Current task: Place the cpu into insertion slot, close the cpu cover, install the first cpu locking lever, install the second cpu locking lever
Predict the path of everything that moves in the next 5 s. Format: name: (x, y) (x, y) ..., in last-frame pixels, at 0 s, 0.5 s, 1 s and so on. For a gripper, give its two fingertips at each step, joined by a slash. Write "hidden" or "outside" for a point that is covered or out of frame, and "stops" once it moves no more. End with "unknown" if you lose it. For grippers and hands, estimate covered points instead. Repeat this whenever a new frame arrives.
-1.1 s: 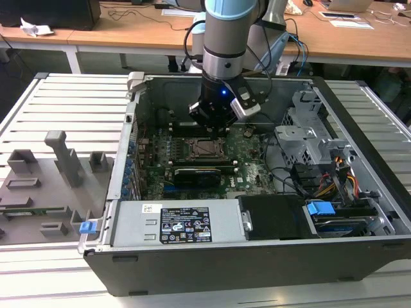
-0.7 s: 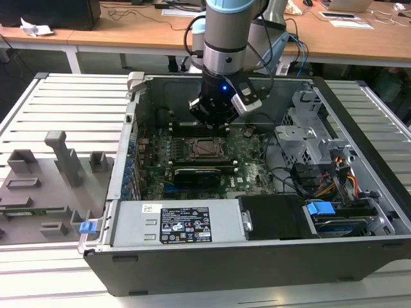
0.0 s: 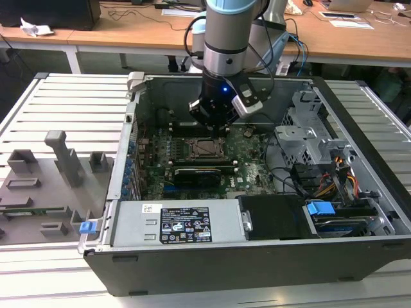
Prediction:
metal CPU locking lever: (202, 148) (202, 148) (202, 148) (202, 148) (202, 148) (200, 149) (199, 149) (197, 150) (195, 150) stops
gripper: (215, 138)/(214, 138) (215, 140)/(215, 140) (215, 143)/(215, 143) (215, 144)/(215, 144) (215, 148)/(215, 148) (205, 153)/(205, 154) (203, 154)/(203, 154) (200, 156)/(200, 156) (195, 156)/(194, 156) (194, 158)/(194, 158) (192, 159)/(192, 159)

